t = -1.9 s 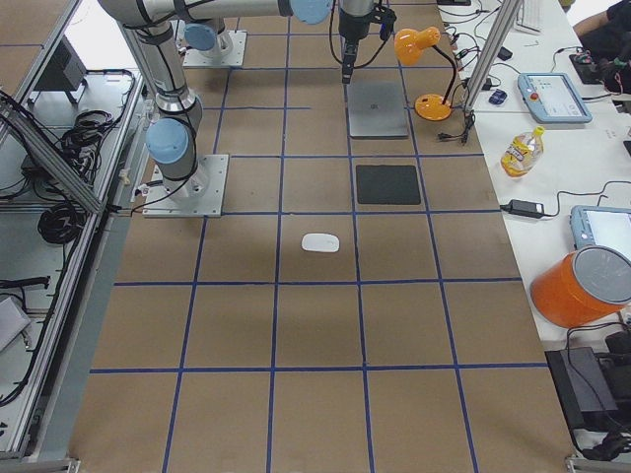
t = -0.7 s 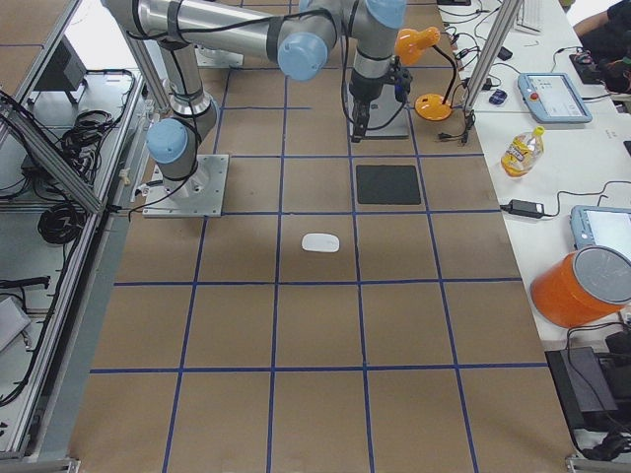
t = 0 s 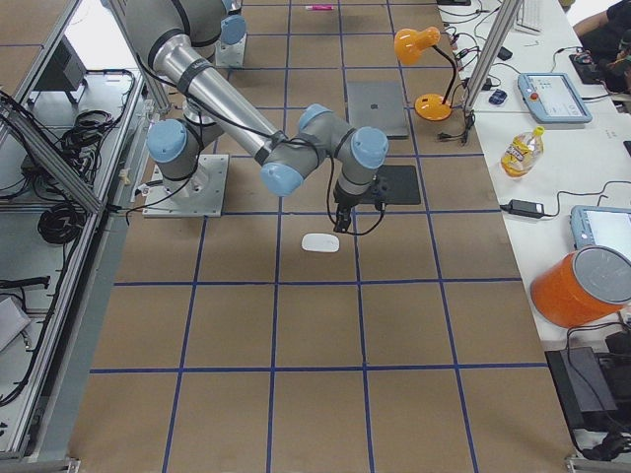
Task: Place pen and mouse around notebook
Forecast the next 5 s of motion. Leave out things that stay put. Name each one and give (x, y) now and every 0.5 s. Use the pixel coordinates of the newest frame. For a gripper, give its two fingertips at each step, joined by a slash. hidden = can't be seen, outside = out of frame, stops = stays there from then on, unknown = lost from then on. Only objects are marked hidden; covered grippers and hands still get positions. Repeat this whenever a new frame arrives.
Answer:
white computer mouse: (320, 242) (320, 242) (320, 242) (320, 243) (324, 244) (346, 235) (385, 204) (387, 194) (388, 185) stops
pink pen: (319, 8) (319, 8) (319, 8) (319, 8) (319, 7) (319, 5) hidden hidden (319, 63) hidden hidden
right gripper: (338, 234)/(341, 224) (329, 250)/(331, 238) (322, 260)/(324, 247) (323, 260)/(324, 245) (327, 257)/(328, 241) (351, 248)/(352, 232) (392, 214)/(392, 200) (393, 204)/(393, 190) (394, 195)/(394, 181) (392, 186)/(393, 172) (388, 176)/(389, 164)
left gripper: outside outside (320, 8)/(320, 3) (320, 10)/(320, 5) (320, 9)/(320, 5) (320, 7)/(320, 3) outside outside (324, 64)/(319, 61) (325, 72)/(320, 70) (326, 88)/(321, 87)

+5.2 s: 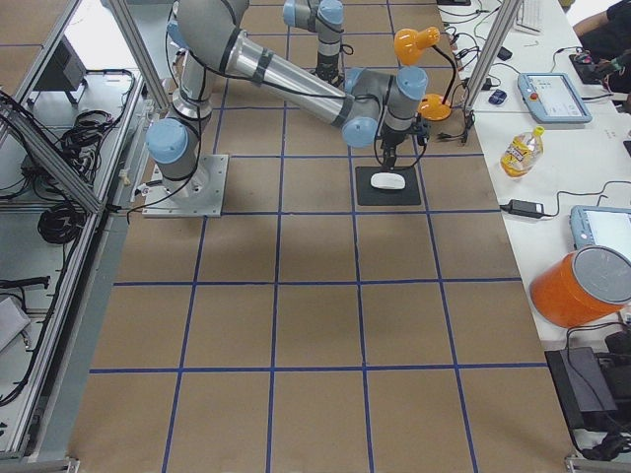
right gripper: (386, 171)/(387, 161) (356, 124)/(357, 115) (335, 92)/(336, 84) (333, 87)/(334, 79) (345, 83)/(346, 75) (353, 80)/(354, 73) stops
left gripper: (326, 95)/(321, 94) (326, 101)/(314, 100) (331, 98)/(313, 95) (342, 82)/(321, 78) outside outside outside outside outside outside outside

